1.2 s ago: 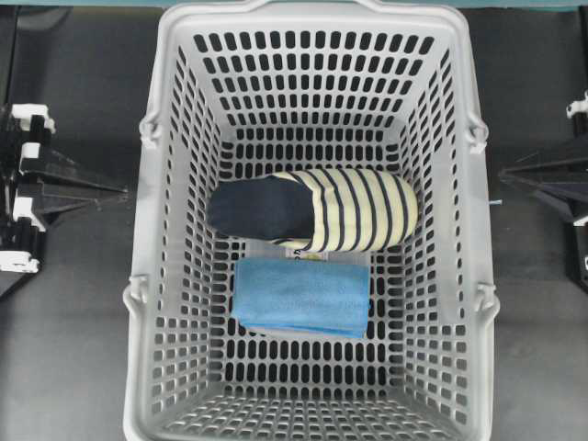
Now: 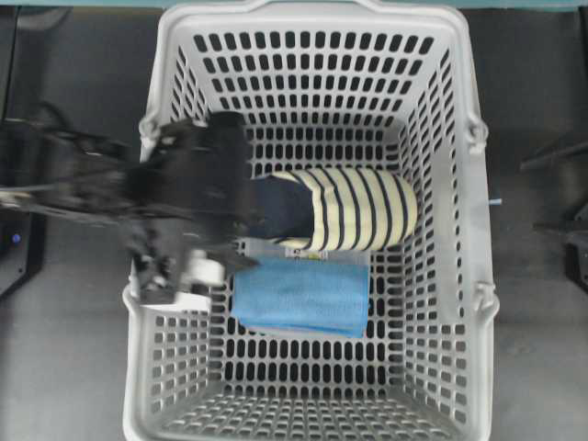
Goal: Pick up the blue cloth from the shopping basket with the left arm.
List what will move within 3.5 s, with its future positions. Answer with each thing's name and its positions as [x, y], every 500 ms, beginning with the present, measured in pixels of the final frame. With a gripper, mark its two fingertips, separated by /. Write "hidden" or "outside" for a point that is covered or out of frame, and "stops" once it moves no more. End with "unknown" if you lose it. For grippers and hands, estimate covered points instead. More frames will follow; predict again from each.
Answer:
blue cloth: [300, 297] [300, 297] [300, 298] [299, 300] [298, 299] [296, 297] [291, 293] [287, 290]
robot's left gripper: [284, 213]/[278, 267] [345, 256]/[340, 328] [333, 271]/[328, 336] [329, 297]/[328, 309] [347, 293]/[346, 308] [338, 279]/[336, 296] [337, 281]/[336, 297] [321, 274]/[319, 291]
robot's right gripper: [569, 231]/[556, 147] [584, 226]/[570, 139] outside/[578, 140] outside/[582, 139] outside outside outside outside

